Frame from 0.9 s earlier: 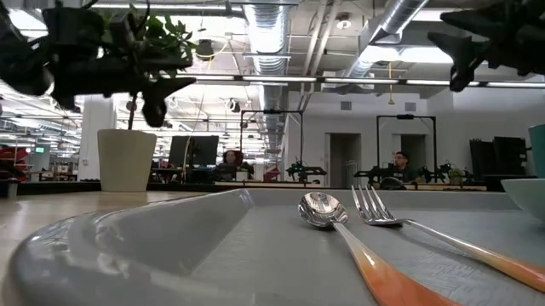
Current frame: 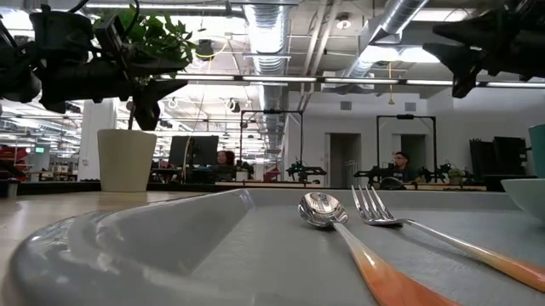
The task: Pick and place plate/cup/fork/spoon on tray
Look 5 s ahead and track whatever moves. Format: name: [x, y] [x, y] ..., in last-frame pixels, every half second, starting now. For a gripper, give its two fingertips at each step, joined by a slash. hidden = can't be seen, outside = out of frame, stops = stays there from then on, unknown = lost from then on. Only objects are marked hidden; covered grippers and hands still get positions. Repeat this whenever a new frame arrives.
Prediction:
robot's left gripper: [187, 81]/[184, 69] [187, 81]/[184, 70] [188, 92]/[186, 81] [189, 93]/[186, 81] [189, 93]/[186, 81] [167, 32]/[158, 18] [154, 29]/[146, 14] [135, 51]/[124, 37] [133, 64]/[123, 51] stops
robot's right gripper: [431, 32]/[421, 50] [427, 51]/[419, 68] [431, 63]/[422, 81] [435, 71]/[425, 89] [435, 72]/[425, 91] [435, 74]/[425, 92] stops

